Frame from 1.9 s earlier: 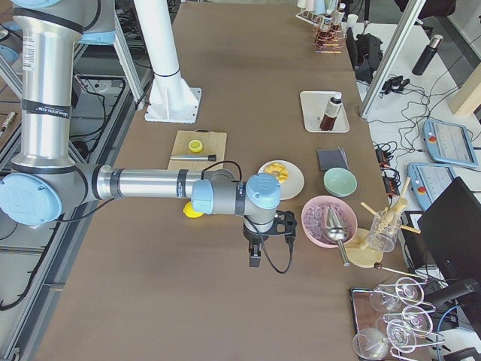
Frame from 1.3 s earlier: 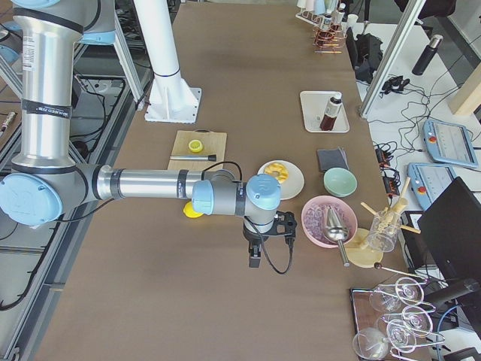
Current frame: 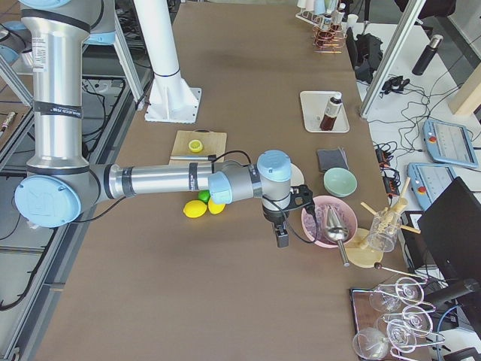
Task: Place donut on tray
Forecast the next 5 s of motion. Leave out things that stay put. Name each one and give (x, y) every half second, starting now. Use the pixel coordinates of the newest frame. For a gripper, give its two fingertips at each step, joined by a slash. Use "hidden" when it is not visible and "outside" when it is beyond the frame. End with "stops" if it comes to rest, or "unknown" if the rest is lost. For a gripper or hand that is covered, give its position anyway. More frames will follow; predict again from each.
white plate: (281, 180) (281, 180) (281, 180) (281, 180) (281, 180) (281, 180) (278, 179) (276, 168) (276, 132) (276, 97) (275, 66)
yellow braided donut: hidden (276, 173) (276, 173) (276, 173) hidden (276, 173) hidden hidden hidden hidden (271, 65)
robot's left gripper: outside outside outside outside outside outside outside outside outside outside/(284, 0) (281, 14)/(283, 14)
robot's right gripper: (274, 221)/(281, 244) (280, 194)/(286, 215) (277, 174)/(279, 191) (278, 188)/(280, 205) (279, 186)/(278, 199) (274, 197)/(274, 203) (273, 199)/(273, 204) (275, 190)/(274, 192) (276, 157)/(276, 158) (274, 111)/(274, 112) (266, 75)/(266, 75)

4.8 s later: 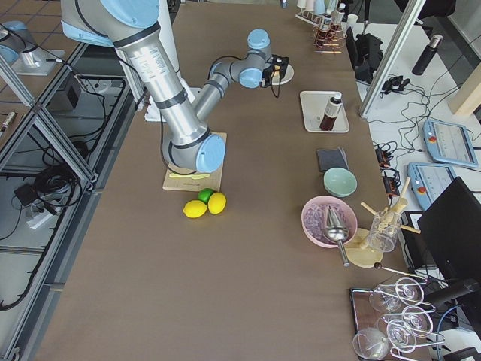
white plate: (276, 73) (273, 53) (272, 45) (274, 41) stops
yellow braided donut: (272, 71) (268, 52) (268, 43) (271, 38) stops
robot's left gripper: (282, 9)/(283, 9) (281, 20)/(282, 20) (282, 26)/(283, 26) (280, 28)/(280, 28) (274, 30)/(274, 30) (272, 30)/(272, 30) (271, 32)/(271, 32) stops
robot's right gripper: (269, 85)/(269, 86) (264, 63)/(264, 64) (262, 54)/(262, 55) (264, 51)/(264, 51) (267, 50)/(267, 51) (268, 50)/(267, 51) (268, 51)/(267, 52) (268, 51)/(267, 52) (268, 51)/(267, 52) (268, 50)/(267, 51) (270, 43)/(266, 53)

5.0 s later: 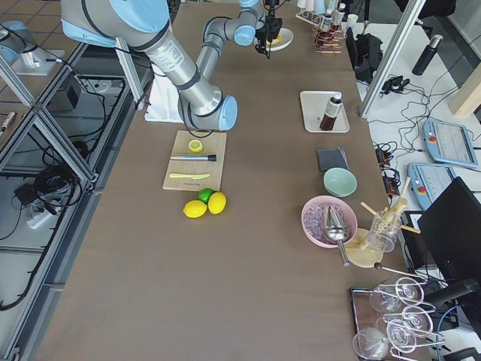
white plate: (277, 39) (289, 48) (303, 57) (319, 72) (325, 82) (328, 90) (328, 95) (328, 101) stops
yellow braided donut: (273, 38) (286, 47) (299, 57) (314, 70) (320, 82) (322, 91) (322, 96) (321, 102) stops
robot's left gripper: (270, 34)/(270, 34) (277, 39)/(277, 39) (295, 50)/(295, 50) (309, 63)/(309, 63) (315, 74)/(315, 74) (317, 80)/(317, 80) (318, 85)/(319, 85) (313, 86)/(318, 90) (302, 62)/(307, 68) (296, 29)/(298, 35) (288, 3)/(287, 10)
robot's right gripper: (270, 43)/(266, 53) (269, 33)/(262, 49) (265, 30)/(259, 46) (263, 31)/(258, 47) (271, 53)/(268, 69) (286, 96)/(287, 111) (288, 117)/(292, 132) (288, 126)/(292, 142) (291, 146)/(296, 162) (280, 193)/(288, 213) (264, 230)/(269, 254)

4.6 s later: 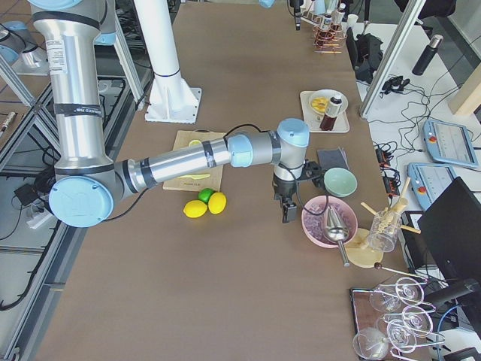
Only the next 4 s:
robot's left gripper: (296, 25)/(297, 31) (286, 0)/(285, 7) outside outside outside outside outside stops
robot's right gripper: (277, 200)/(285, 221) (263, 232)/(267, 257) (256, 241)/(258, 267) (255, 241)/(257, 266) (254, 241)/(255, 267) stops

